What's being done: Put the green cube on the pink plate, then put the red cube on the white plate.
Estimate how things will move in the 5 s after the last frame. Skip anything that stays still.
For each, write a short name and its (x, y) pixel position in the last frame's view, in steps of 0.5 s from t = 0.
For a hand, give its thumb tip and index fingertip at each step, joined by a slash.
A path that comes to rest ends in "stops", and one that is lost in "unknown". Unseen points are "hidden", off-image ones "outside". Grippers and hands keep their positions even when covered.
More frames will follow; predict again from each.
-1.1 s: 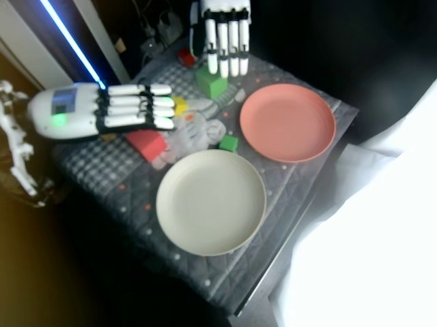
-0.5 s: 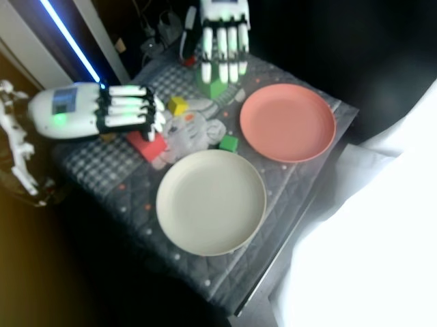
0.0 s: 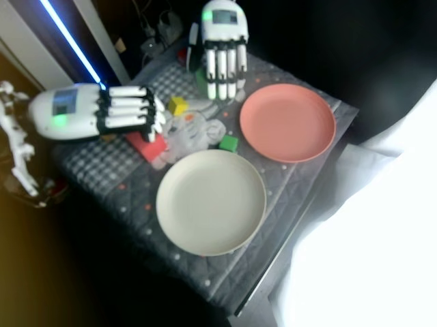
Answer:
large green cube: (212, 82) (213, 81) (229, 59) (266, 79) (277, 100) (274, 109) (268, 115) (265, 118) stops
large red cube: (146, 142) (146, 142) (146, 142) (146, 142) (146, 142) (146, 142) (146, 142) (146, 142) (147, 141) (148, 141) (163, 153)
left robot hand: (141, 105)/(163, 109) (141, 105)/(164, 109) (141, 105)/(165, 110) (143, 106)/(166, 109) (143, 106)/(167, 110) (145, 110)/(170, 113) (147, 115)/(175, 116) (148, 119)/(177, 119) (147, 122)/(175, 124) (146, 124)/(173, 128) (160, 137)/(187, 141)
right robot hand: (190, 71)/(212, 97) (201, 69)/(216, 96) (216, 45)/(236, 69) (250, 69)/(281, 91) (261, 94)/(293, 116) (247, 89)/(285, 103) (225, 67)/(271, 72) (212, 54)/(263, 51) (214, 52)/(264, 48) (215, 51)/(265, 45) (214, 47)/(263, 39)

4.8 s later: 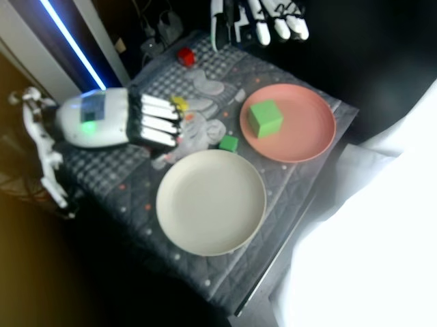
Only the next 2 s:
large red cube: (148, 140) (184, 171) (203, 187) (208, 183) (208, 183)
left robot hand: (145, 125)/(172, 130) (181, 154)/(209, 157) (201, 166)/(229, 169) (200, 129)/(239, 126) (166, 65)/(199, 52)
right robot hand: (216, 50)/(265, 44) (211, 44)/(259, 32) (210, 43)/(256, 33) (216, 42)/(254, 30) (227, 40)/(250, 20)

